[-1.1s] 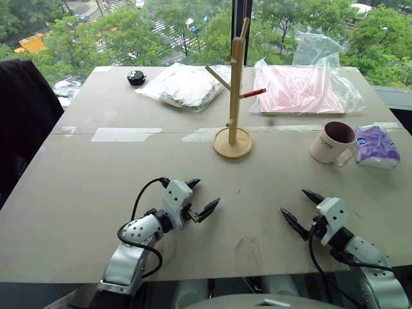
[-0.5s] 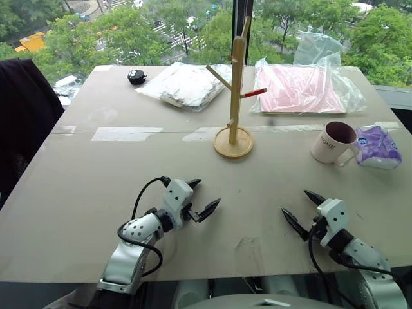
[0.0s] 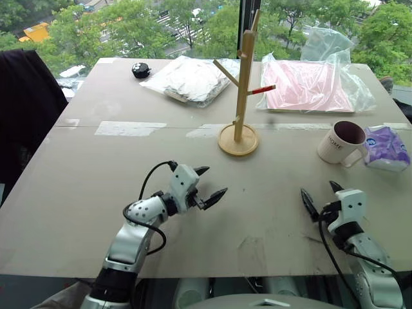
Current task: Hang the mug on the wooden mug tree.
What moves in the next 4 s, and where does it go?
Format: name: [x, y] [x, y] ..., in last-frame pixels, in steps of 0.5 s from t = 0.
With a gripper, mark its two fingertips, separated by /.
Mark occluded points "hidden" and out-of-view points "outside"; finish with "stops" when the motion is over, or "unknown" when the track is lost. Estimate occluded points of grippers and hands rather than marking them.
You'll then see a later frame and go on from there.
pale pink HOME mug: [342, 143] [344, 142] [344, 142] [342, 139] [338, 143] [314, 132] [298, 111] [283, 108] [267, 111]
left gripper: [210, 167]/[228, 188] [235, 160]/[241, 194] [242, 157]/[249, 191] [244, 144]/[257, 174] [243, 147]/[257, 177] [224, 135]/[246, 158] [203, 120]/[234, 137] [205, 120]/[237, 138] [208, 126]/[239, 146]
right gripper: [301, 188]/[330, 181] [340, 171]/[372, 179] [344, 161]/[376, 168] [343, 155]/[374, 162] [346, 155]/[363, 158] [327, 130]/[331, 127] [306, 96]/[307, 92] [286, 88]/[287, 84] [272, 92]/[277, 71]

